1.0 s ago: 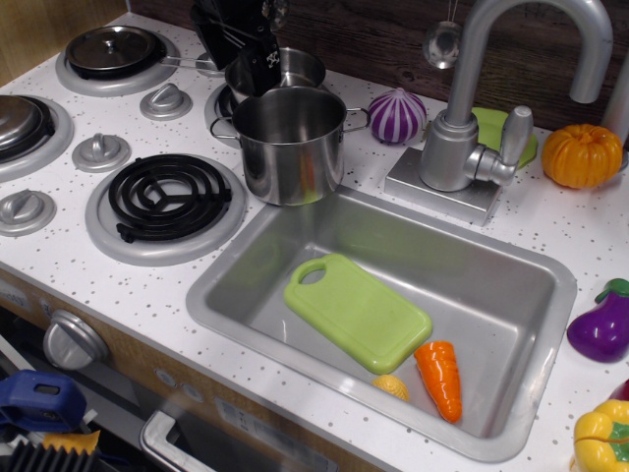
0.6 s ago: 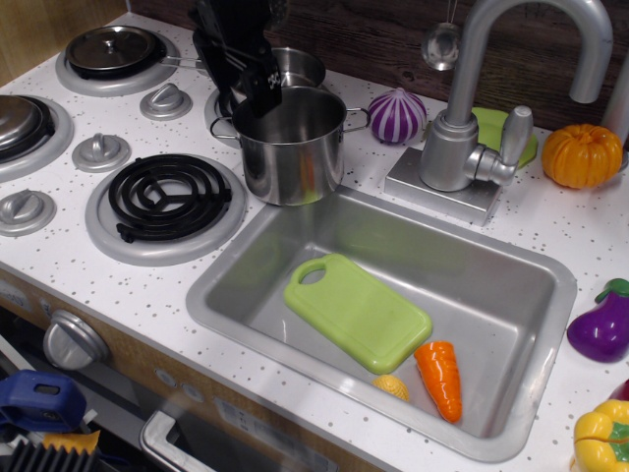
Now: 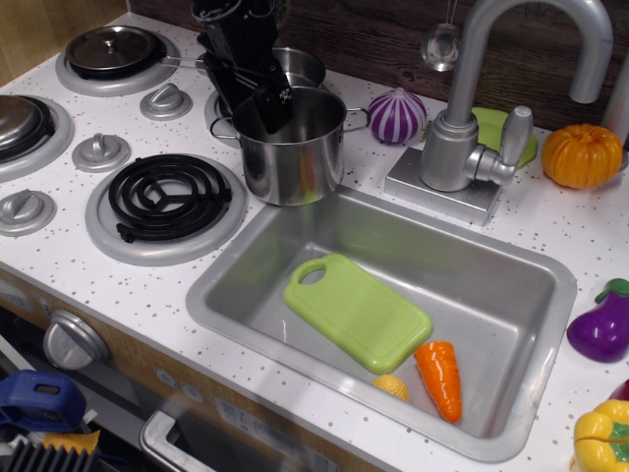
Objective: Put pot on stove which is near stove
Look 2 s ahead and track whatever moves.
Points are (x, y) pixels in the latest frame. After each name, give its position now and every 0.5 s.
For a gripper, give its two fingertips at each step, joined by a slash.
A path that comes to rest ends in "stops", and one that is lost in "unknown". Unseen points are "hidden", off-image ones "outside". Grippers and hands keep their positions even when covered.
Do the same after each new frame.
steel pot with two handles: (291, 145) (291, 144) (290, 143) (239, 117) (175, 137)
black robot gripper: (234, 117)/(271, 134) (235, 131)/(261, 142) (239, 129)/(251, 133) (189, 100)/(201, 104) (123, 119)/(135, 124)

